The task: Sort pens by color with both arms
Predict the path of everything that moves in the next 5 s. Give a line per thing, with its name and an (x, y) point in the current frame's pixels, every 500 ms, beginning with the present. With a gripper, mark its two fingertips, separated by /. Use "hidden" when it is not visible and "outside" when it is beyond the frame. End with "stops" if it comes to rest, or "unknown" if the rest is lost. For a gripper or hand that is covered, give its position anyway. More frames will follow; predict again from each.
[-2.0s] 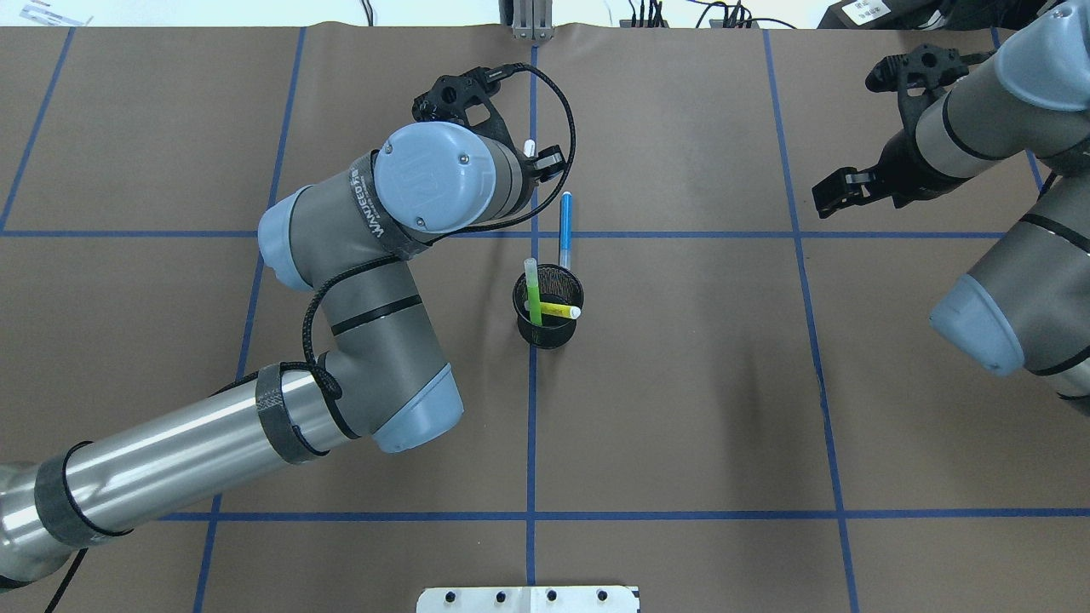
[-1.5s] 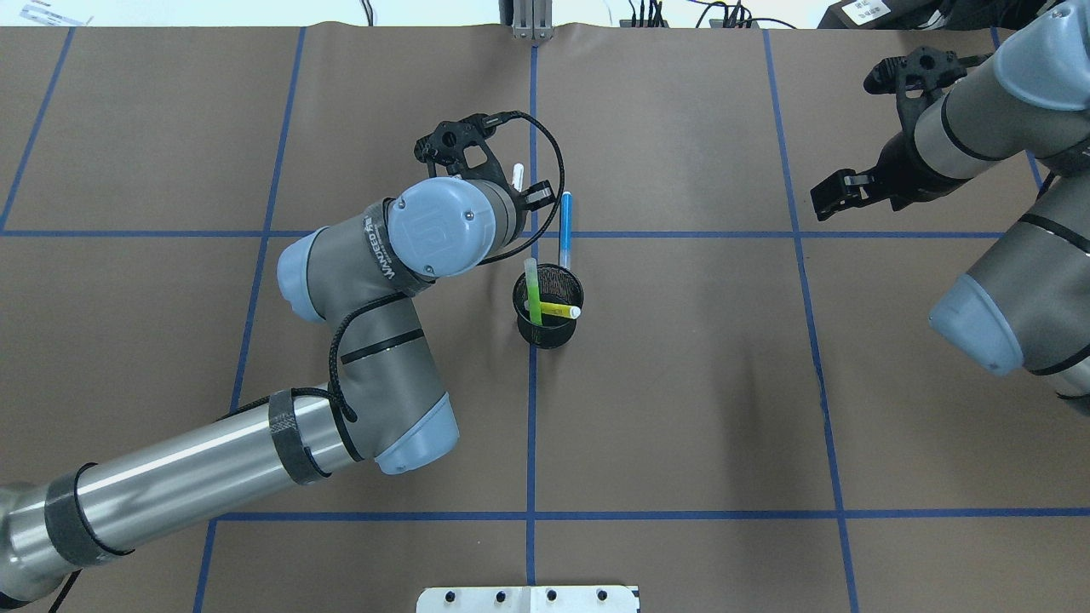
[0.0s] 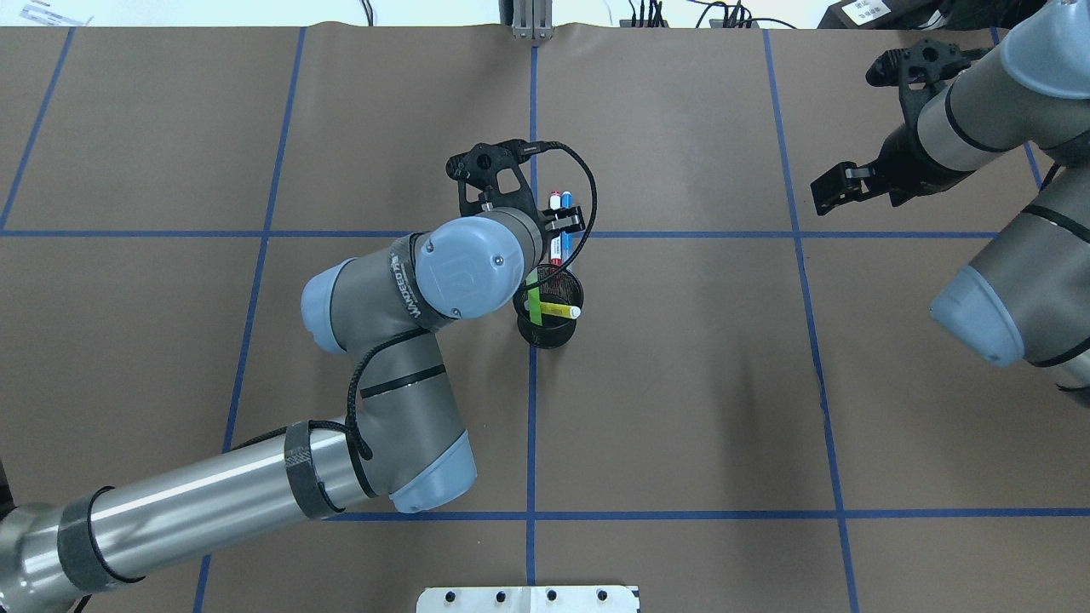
robot's left gripper: (512, 227)/(562, 215) (476, 184)/(530, 172) (382, 158)/(443, 151) (308, 170)/(370, 173) (244, 159)/(306, 167) (207, 151)/(268, 163) stops
robot's right gripper: (820, 208)/(889, 200) (805, 201)/(873, 193) (758, 195)/(828, 189) (677, 218)/(747, 219) (603, 229)/(674, 232) (530, 232)/(601, 238) (485, 242)/(553, 249) (483, 259)/(543, 264) (490, 260)/(544, 265) (498, 263)/(538, 265) (504, 264)/(534, 266)

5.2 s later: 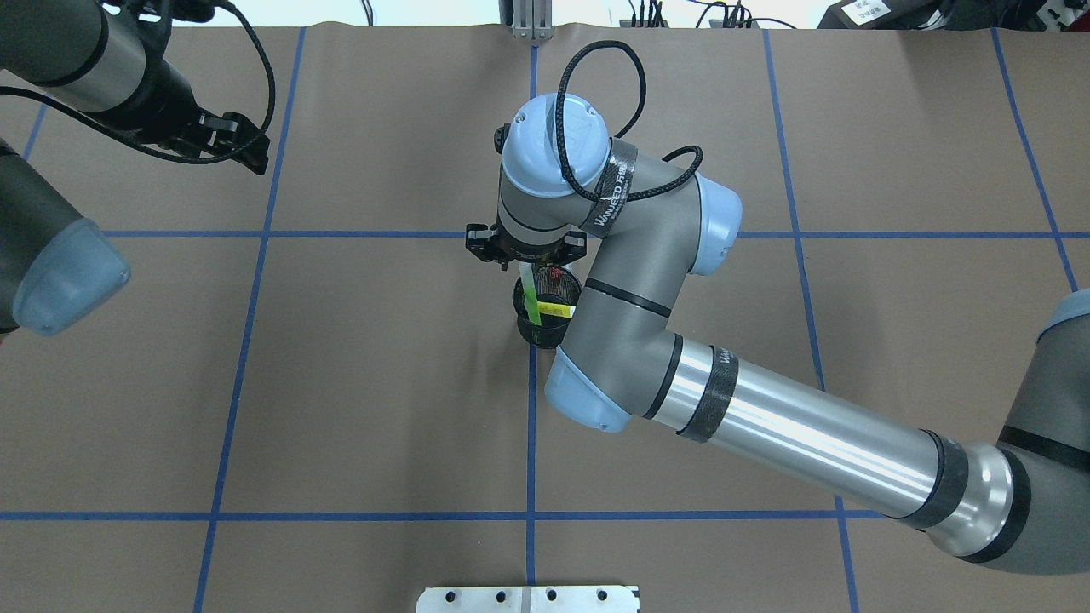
green highlighter: (530, 295) (528, 295) (530, 295) (533, 295) (529, 296) (526, 300) (523, 291) (520, 249) (517, 191) (513, 174) (508, 157)
yellow highlighter: (554, 310) (554, 310) (554, 310) (554, 310) (544, 308) (537, 315) (530, 328) (523, 330) stops
black mesh pen cup: (547, 306) (547, 306) (547, 306) (547, 306) (528, 309) (518, 315) (519, 324) stops
robot's right gripper: (505, 264)/(534, 266) (510, 265)/(531, 267) (514, 268)/(533, 269) (516, 269)/(538, 271) (520, 270)/(535, 271) (525, 272)/(537, 272) (518, 263)/(532, 264) (526, 201)/(541, 203) (529, 145)/(543, 149) (532, 117)/(544, 125) (539, 131)/(547, 142)

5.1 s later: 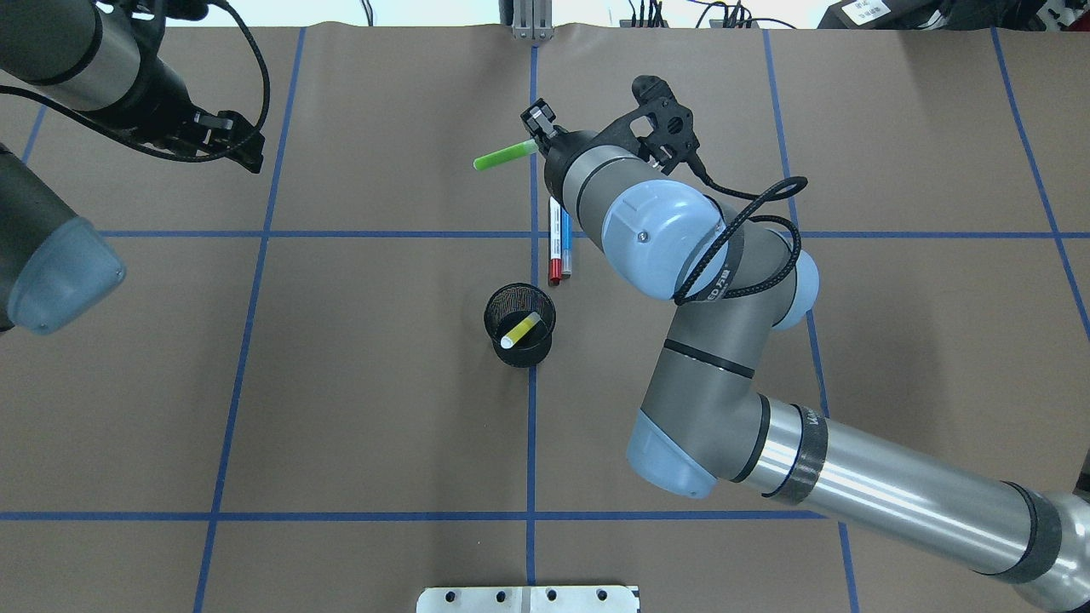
green highlighter: (508, 155) (507, 159) (507, 163) (516, 159) (525, 155) (521, 159) (538, 187) (538, 192) (532, 204) (515, 236) (480, 254)
robot's right gripper: (539, 133)/(547, 144) (538, 152)/(544, 164) (543, 156)/(547, 168) (557, 151)/(561, 163) (562, 154)/(566, 165) (552, 157)/(555, 168) (564, 182)/(569, 192) (564, 189)/(570, 199) (553, 177)/(560, 190) (539, 162)/(566, 205) (531, 164)/(568, 212)

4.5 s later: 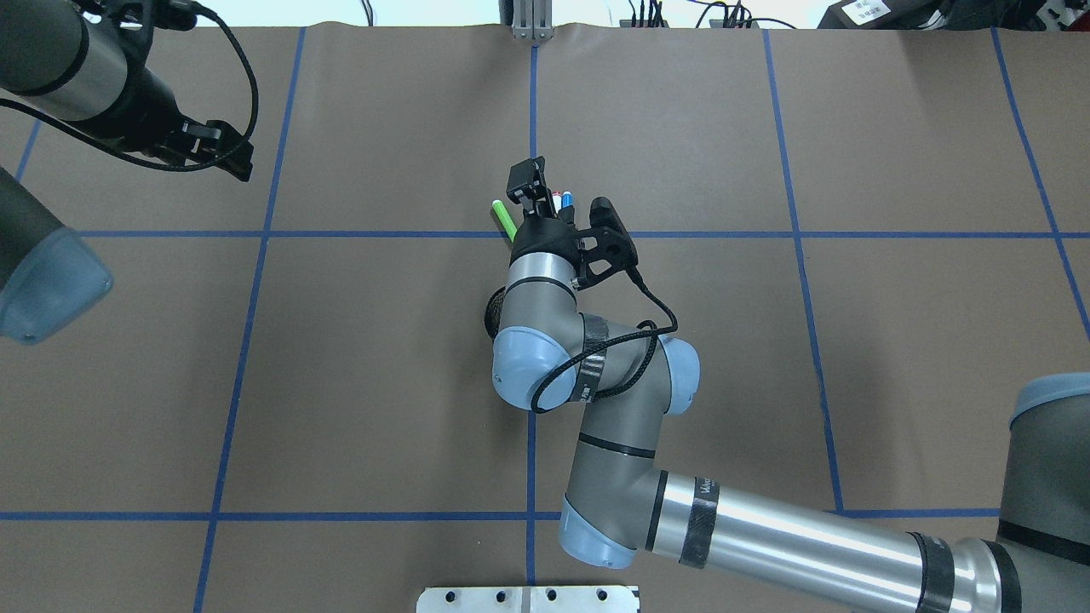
green highlighter: (514, 237) (480, 254) (463, 263) stops
robot's left gripper: (186, 161)/(246, 173) (187, 160)/(247, 171) (193, 154)/(256, 162) (223, 141)/(288, 139) (275, 154)/(341, 143) (346, 202)/(411, 185) (415, 272)/(478, 255) (460, 324)/(520, 309) (468, 338)/(524, 325) (481, 343)/(537, 331) (476, 333)/(531, 321)
robot's right gripper: (539, 162)/(566, 206) (531, 165)/(568, 212) (544, 182)/(595, 213) (606, 173)/(663, 191) (687, 168)/(750, 175) (763, 188)/(830, 181) (827, 202)/(893, 182) (860, 204)/(924, 181) stops

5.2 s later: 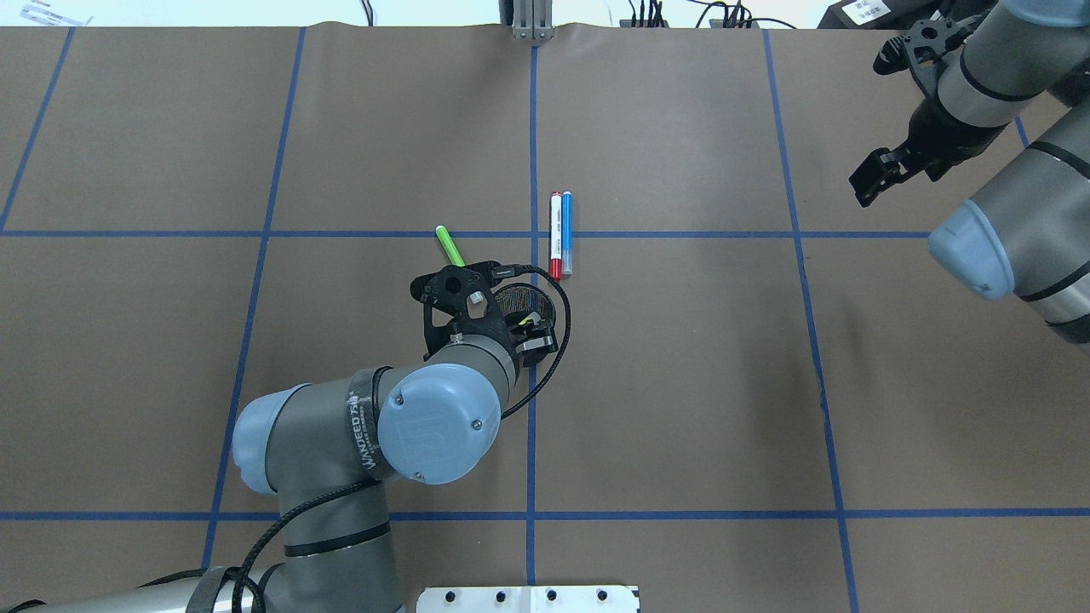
yellow highlighter: hidden hidden (521, 330) (519, 329) (514, 322) (509, 312) (504, 301) (463, 259) (422, 216) (408, 212) (409, 222)
robot's left gripper: (478, 337)/(530, 325) (483, 343)/(528, 334) (492, 344)/(522, 338) (501, 342)/(516, 339) (504, 338)/(517, 335) (502, 321)/(517, 319) (488, 311)/(503, 310) (448, 263)/(463, 261) (403, 224)/(418, 222) (406, 212)/(419, 210) (398, 228)/(411, 226)

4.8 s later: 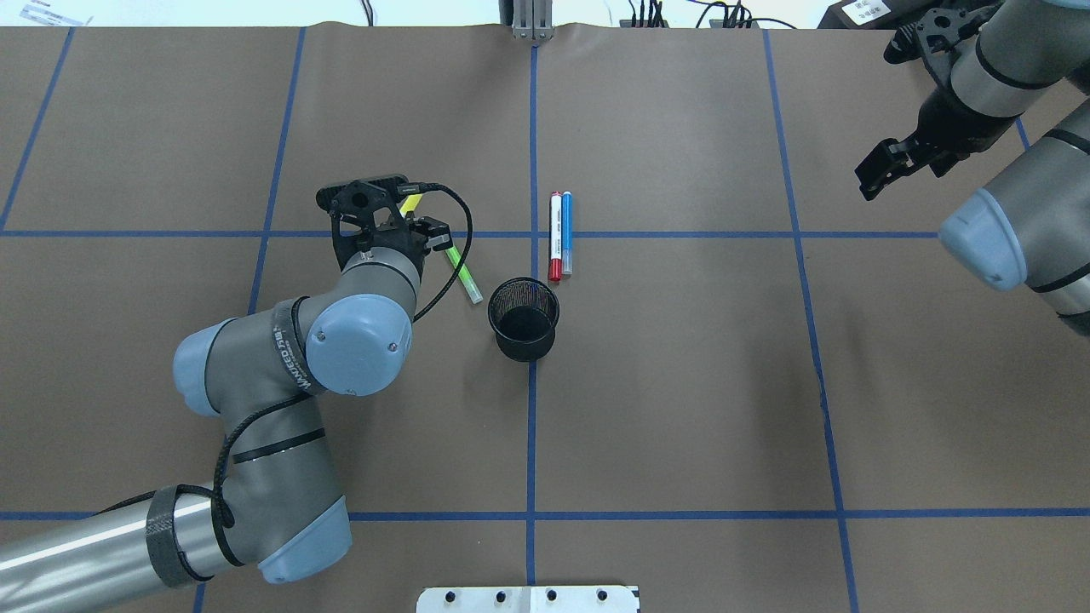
yellow highlighter: (404, 215) (416, 232) (424, 242) stops
robot's left gripper: (398, 218)/(410, 216) (405, 244)/(417, 242) (406, 251)/(420, 249) (386, 253)/(449, 247) (383, 236)/(455, 235) (336, 212)/(416, 211) (252, 157)/(338, 161) (141, 100)/(231, 114) (7, 53)/(97, 81) outside/(3, 65) outside
robot's right gripper: (867, 194)/(931, 172) (869, 194)/(934, 172) (870, 192)/(936, 170) (873, 188)/(939, 167) (883, 178)/(949, 157) (895, 167)/(963, 147) (933, 157)/(1005, 140) (990, 160)/(1063, 144) (1063, 163)/outside outside outside

